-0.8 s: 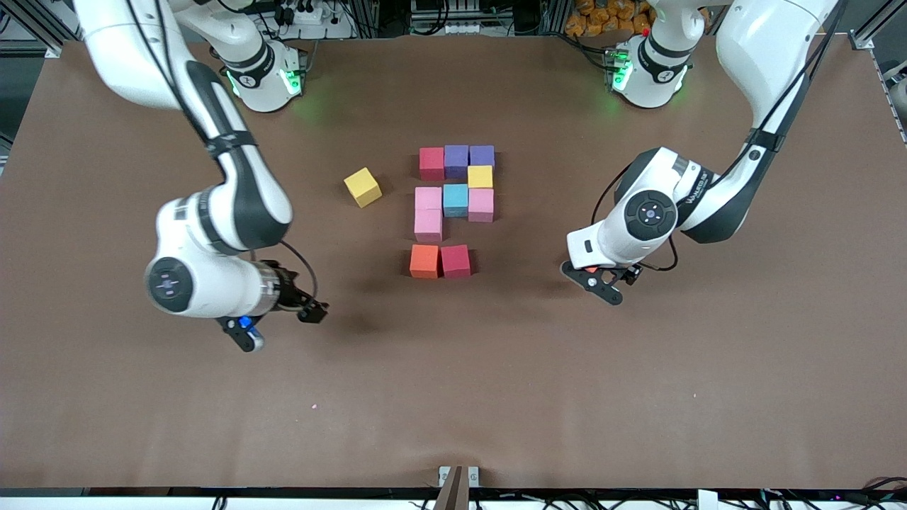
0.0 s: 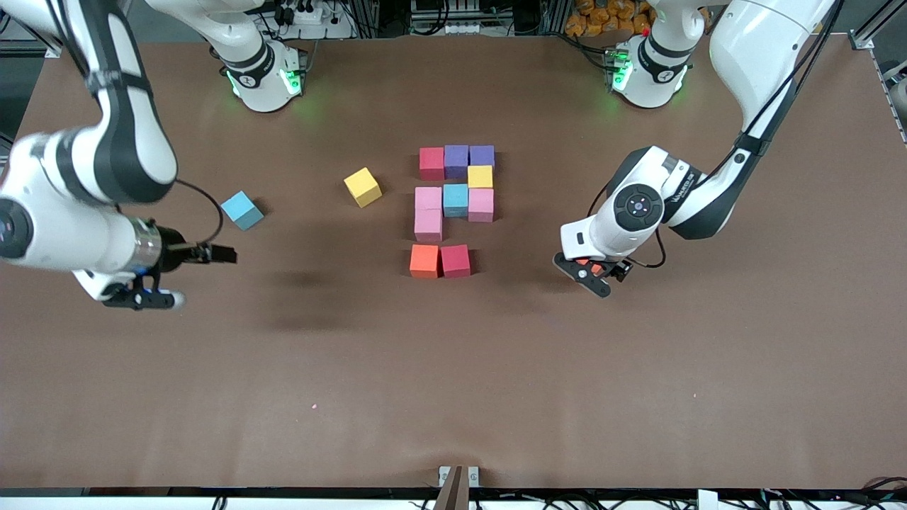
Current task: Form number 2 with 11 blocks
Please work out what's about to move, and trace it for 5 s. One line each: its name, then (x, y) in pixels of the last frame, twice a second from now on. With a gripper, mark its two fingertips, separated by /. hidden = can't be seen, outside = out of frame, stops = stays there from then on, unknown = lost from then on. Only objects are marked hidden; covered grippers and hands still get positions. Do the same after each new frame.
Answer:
orange block: (590, 264) (590, 264) (590, 264) (590, 264) (590, 264) (572, 270) (543, 280) (507, 277) (498, 268) (490, 263) (486, 260)
robot's left gripper: (573, 250)/(605, 273) (572, 250)/(603, 272) (573, 252)/(603, 275) (570, 251)/(599, 274) (583, 259)/(603, 276) (568, 265)/(583, 281) (535, 272)/(545, 291) (506, 268)/(512, 288) (495, 259)/(499, 279) (487, 253)/(489, 272) (485, 250)/(486, 270)
robot's right gripper: (192, 256)/(233, 257) (173, 228)/(221, 223) (132, 200)/(184, 194) (110, 183)/(166, 174) (99, 168)/(157, 156) (99, 168)/(157, 156) (101, 169)/(159, 157) (101, 170)/(159, 158) (102, 170)/(159, 158) (84, 179)/(143, 168) (60, 195)/(120, 187)

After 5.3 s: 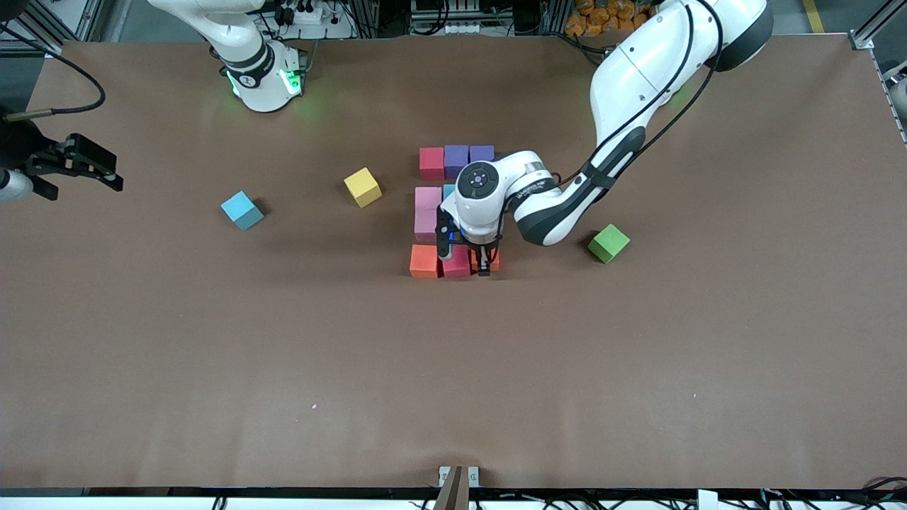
robot's left gripper: (482, 246)/(484, 269) (485, 245)/(488, 279) (496, 241)/(507, 277) (539, 244)/(560, 282) (605, 243)/(652, 271) (657, 247)/(716, 251) (696, 231)/(758, 226) (703, 214)/(765, 207) (715, 200)/(779, 193) (730, 199)/(792, 191) (740, 193)/(800, 189)

